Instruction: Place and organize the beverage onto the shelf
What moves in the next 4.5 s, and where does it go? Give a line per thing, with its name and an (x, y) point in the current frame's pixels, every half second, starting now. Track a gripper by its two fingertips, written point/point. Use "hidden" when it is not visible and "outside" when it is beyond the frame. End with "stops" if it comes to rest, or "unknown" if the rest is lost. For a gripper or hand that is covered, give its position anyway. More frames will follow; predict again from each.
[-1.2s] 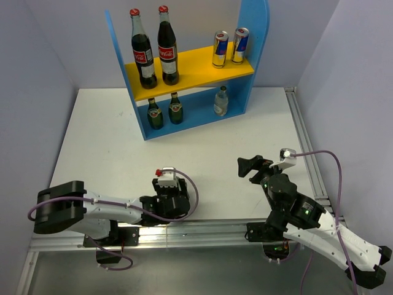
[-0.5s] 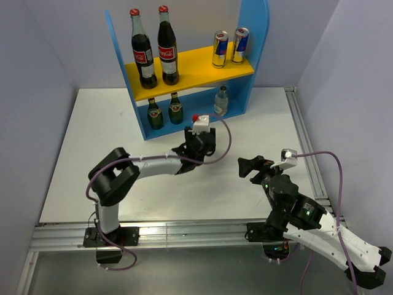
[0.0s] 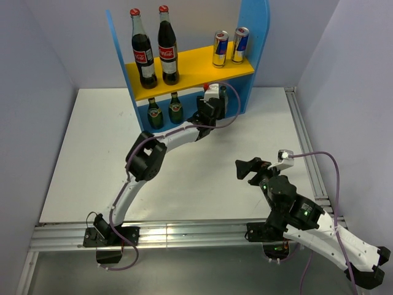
robot's left gripper: (206, 106)/(219, 106) (203, 105)/(216, 105) (200, 102)/(215, 102) (197, 104)/(215, 103) (199, 104)/(218, 104) (197, 135)/(219, 138) (129, 133)/(153, 129) (101, 131)/(125, 127) (106, 132)/(130, 129) (108, 129)/(133, 126)
robot's right gripper: (236, 161)/(255, 164) (237, 161)/(255, 164) (237, 161)/(255, 164) (237, 160)/(255, 164) (237, 160)/(255, 164) (235, 162)/(253, 164) (268, 132)/(286, 134) (266, 132)/(286, 134) stops

